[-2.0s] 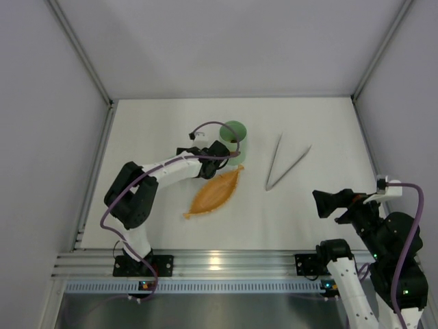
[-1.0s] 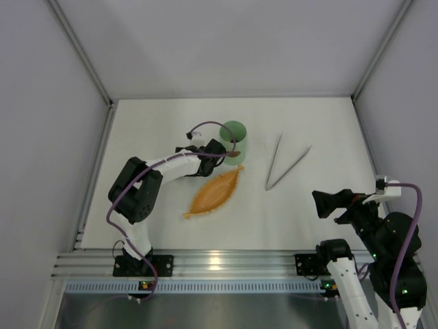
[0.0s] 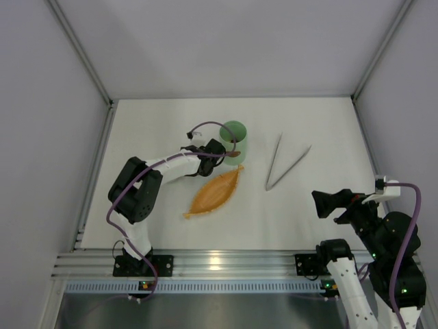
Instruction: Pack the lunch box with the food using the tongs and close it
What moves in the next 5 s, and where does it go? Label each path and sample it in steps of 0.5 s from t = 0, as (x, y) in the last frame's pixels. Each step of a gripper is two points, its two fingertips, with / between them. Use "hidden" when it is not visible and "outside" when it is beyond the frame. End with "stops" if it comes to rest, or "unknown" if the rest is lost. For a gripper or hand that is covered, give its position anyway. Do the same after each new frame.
green lid with brown strap: hidden (170, 176) (170, 176) (169, 176) (168, 176) (168, 176) (168, 176) hidden hidden (245, 214) (245, 214)
robot's left gripper: (176, 169)/(181, 170) (178, 166)/(180, 166) (174, 165)/(185, 166) (175, 167)/(184, 168) (174, 170)/(183, 171) (175, 172)/(180, 172) (176, 172)/(180, 172) (185, 160)/(189, 161) (214, 166)/(219, 167) (256, 194)/(260, 195) (254, 204)/(260, 205)
robot's right gripper: (315, 191)/(339, 192) (313, 191)/(338, 192) (313, 191)/(337, 191) (313, 191)/(337, 192) (312, 192)/(336, 192) (312, 192)/(336, 192) (311, 192)/(336, 193) (311, 192)/(336, 192) (311, 192)/(336, 192) (312, 192)/(336, 192) (300, 199)/(322, 199)

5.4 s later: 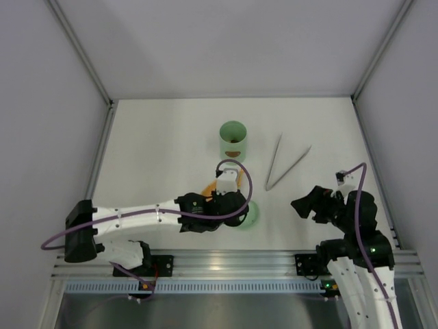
green lid with brown strap: (245, 215) (246, 214) (245, 213) (244, 213) (243, 213) (243, 213) (243, 213) (244, 210) (250, 174) (248, 131) (244, 127)
robot's left gripper: (233, 210)/(239, 211) (241, 225)/(253, 231) (244, 217)/(253, 223) (248, 218)/(256, 223) (252, 220)/(259, 225) (251, 221)/(256, 225) (252, 222)/(255, 224) (256, 222)/(256, 222) (246, 149)/(246, 149) (243, 124)/(243, 124) (236, 119)/(236, 119)
robot's right gripper: (293, 202)/(309, 205) (290, 199)/(304, 202) (290, 198)/(305, 201) (296, 192)/(312, 195) (297, 192)/(314, 195) (298, 192)/(314, 195) (298, 192)/(315, 196) (299, 192)/(316, 196) (300, 188)/(317, 192) (298, 180)/(314, 185) (298, 179)/(315, 184)

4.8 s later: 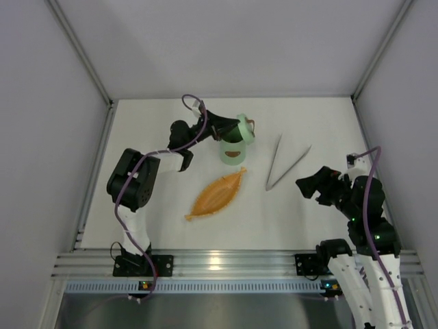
robot's left gripper: (239, 121)/(239, 121) (231, 120)/(231, 120) (230, 125)/(230, 125) (231, 123)/(231, 123) (231, 118)/(231, 118) (243, 123)/(243, 123) (241, 119)/(241, 119) stops
robot's right gripper: (298, 180)/(315, 185) (294, 170)/(311, 175) (278, 147)/(295, 150) (259, 135)/(275, 133) (255, 130)/(270, 126) (252, 130)/(264, 124) (251, 132)/(259, 126) (249, 132)/(253, 127) stops

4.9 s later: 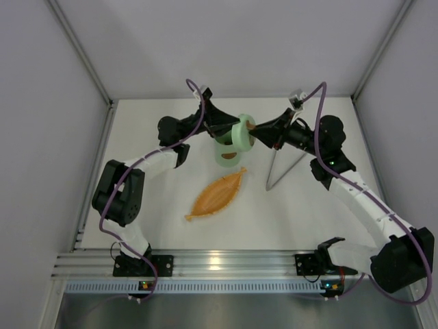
green lid with brown strap: (243, 133) (247, 132) (249, 127) (246, 119) (240, 120) (233, 124) (226, 128) (227, 131) (226, 135) stops
robot's left gripper: (241, 121)/(240, 120) (242, 121)/(240, 118) (243, 117)/(242, 115) (224, 97)/(227, 96) (184, 111)/(191, 108) (179, 131)/(186, 129) (179, 133)/(187, 131) (179, 135)/(187, 133) (179, 136)/(187, 134) (181, 137)/(189, 135) (182, 138)/(190, 137)
robot's right gripper: (250, 131)/(252, 128) (253, 128)/(255, 125) (256, 126)/(258, 124) (255, 120)/(258, 118) (229, 91)/(233, 90) (226, 111)/(229, 110) (224, 122)/(228, 121) (226, 123)/(230, 122) (224, 129)/(227, 128) (224, 130)/(227, 128) (220, 130)/(230, 127)

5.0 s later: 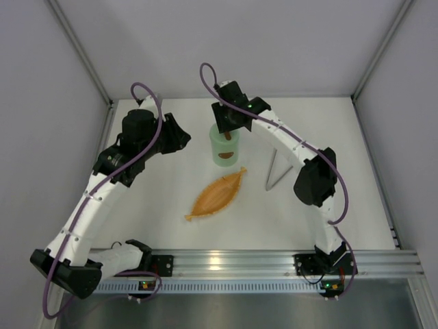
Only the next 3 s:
robot's left gripper: (182, 138)/(189, 137) (183, 140)/(191, 139) (183, 141)/(191, 139) (184, 141)/(192, 140) (183, 142)/(192, 140) (178, 133)/(192, 130) (166, 134)/(190, 128)
robot's right gripper: (220, 130)/(230, 127) (216, 130)/(228, 125) (214, 131)/(227, 125) (213, 132)/(227, 126) (212, 132)/(227, 126) (218, 130)/(237, 124) (279, 130)/(309, 128)

